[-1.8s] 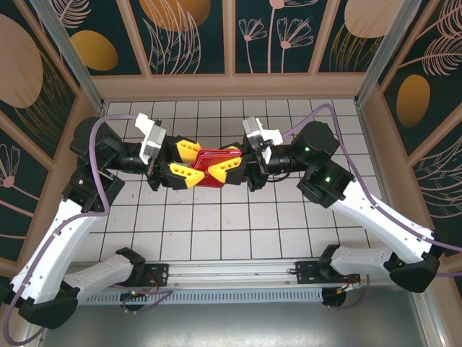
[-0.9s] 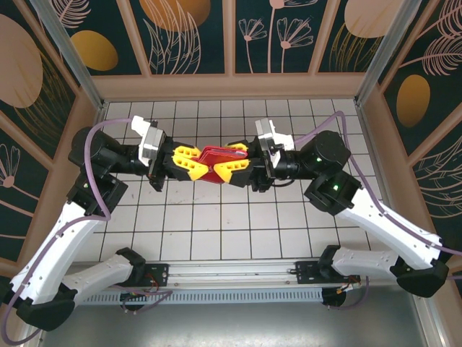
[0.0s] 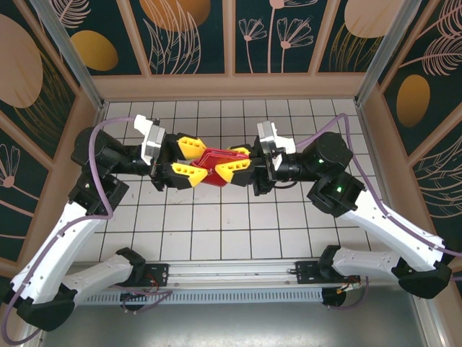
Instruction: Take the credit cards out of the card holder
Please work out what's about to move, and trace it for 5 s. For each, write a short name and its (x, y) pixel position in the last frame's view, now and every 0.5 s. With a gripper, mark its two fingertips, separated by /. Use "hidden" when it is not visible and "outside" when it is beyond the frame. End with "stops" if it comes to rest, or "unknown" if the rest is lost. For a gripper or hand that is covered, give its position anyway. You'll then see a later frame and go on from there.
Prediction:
robot's left gripper: (209, 153)/(205, 170) (204, 160)/(200, 178) (208, 160)/(204, 175) (207, 153)/(202, 170) (207, 154)/(204, 165) (209, 145)/(204, 166) (202, 155)/(196, 181) (206, 154)/(201, 174) (205, 158)/(198, 184) (210, 150)/(203, 175) (214, 149)/(207, 173)

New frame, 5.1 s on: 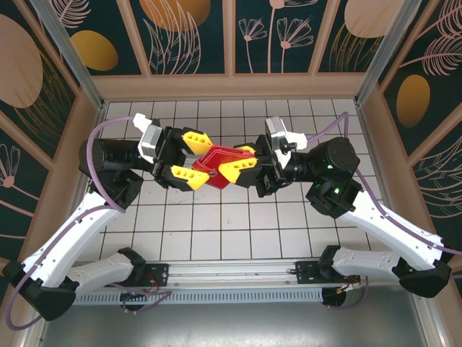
red card holder: (222, 166) (222, 164) (222, 164) (222, 165) (222, 165) (224, 165) (223, 167) (222, 171) (220, 175) (220, 177) (216, 177)
robot's left gripper: (215, 149)/(207, 173) (217, 151)/(211, 170) (214, 151)/(208, 171) (212, 151)/(206, 170) (211, 156)/(207, 168) (210, 161)/(208, 165) (206, 157)/(205, 161) (208, 150)/(205, 173) (216, 162)/(209, 185) (212, 176)/(211, 179) (207, 170)/(200, 192)
robot's right gripper: (221, 167)/(220, 163) (221, 165)/(220, 162) (221, 165)/(220, 161) (220, 165)/(220, 162) (221, 166)/(220, 162) (221, 166)/(221, 162) (215, 171)/(214, 160) (214, 171)/(214, 167) (214, 177)/(214, 173) (215, 182)/(215, 172) (223, 177)/(223, 177)

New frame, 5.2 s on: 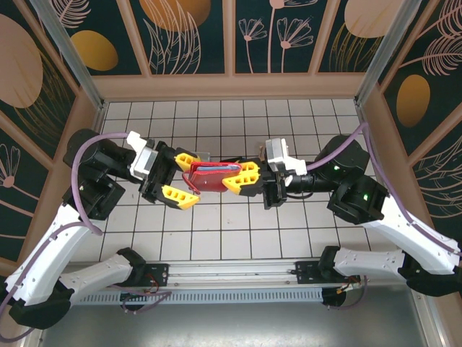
red card holder: (214, 176) (214, 182) (214, 188) (214, 185) (211, 182) (211, 182) (211, 182) (210, 180) (208, 177) (212, 177) (216, 181)
robot's left gripper: (207, 175)/(198, 197) (206, 182)/(195, 206) (200, 189)/(192, 205) (206, 177)/(199, 194) (211, 170)/(203, 190) (205, 175)/(197, 195) (207, 170)/(200, 189) (210, 163)/(202, 186) (211, 159)/(203, 184) (203, 168)/(195, 194) (205, 169)/(197, 193)
robot's right gripper: (224, 178)/(224, 177) (225, 183)/(225, 183) (226, 190)/(226, 189) (224, 187)/(224, 187) (221, 184)/(221, 183) (221, 184)/(221, 183) (221, 184)/(221, 183) (219, 183)/(219, 182) (218, 180)/(218, 180) (221, 179)/(221, 179) (226, 183)/(226, 182)

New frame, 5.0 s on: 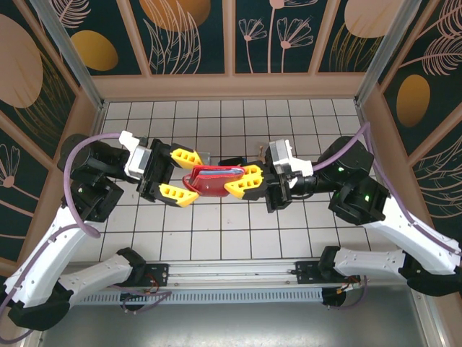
robot's left gripper: (205, 168)/(197, 193) (202, 169)/(193, 197) (202, 173)/(196, 191) (209, 167)/(203, 184) (203, 164)/(197, 187) (199, 166)/(192, 194) (202, 176)/(193, 202) (204, 171)/(197, 193) (209, 167)/(201, 190) stops

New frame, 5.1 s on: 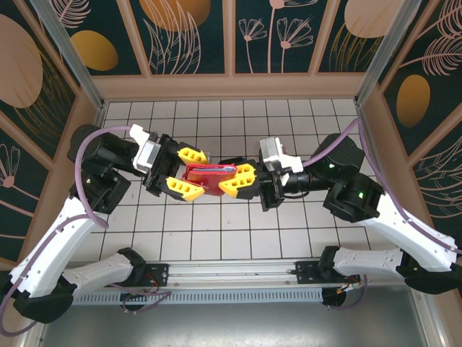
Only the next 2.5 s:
red card holder: (210, 179) (219, 176) (228, 173) (241, 173) (261, 183) (266, 187)
robot's left gripper: (210, 169)/(203, 188) (208, 178)/(207, 179) (206, 135)/(210, 169) (190, 129)/(213, 141) (177, 138)/(203, 144) (128, 161)/(155, 155)
robot's right gripper: (220, 182)/(220, 182) (221, 181)/(221, 181) (220, 152)/(220, 152) (247, 175)/(247, 175) (270, 183)/(277, 184) (315, 164)/(340, 169)

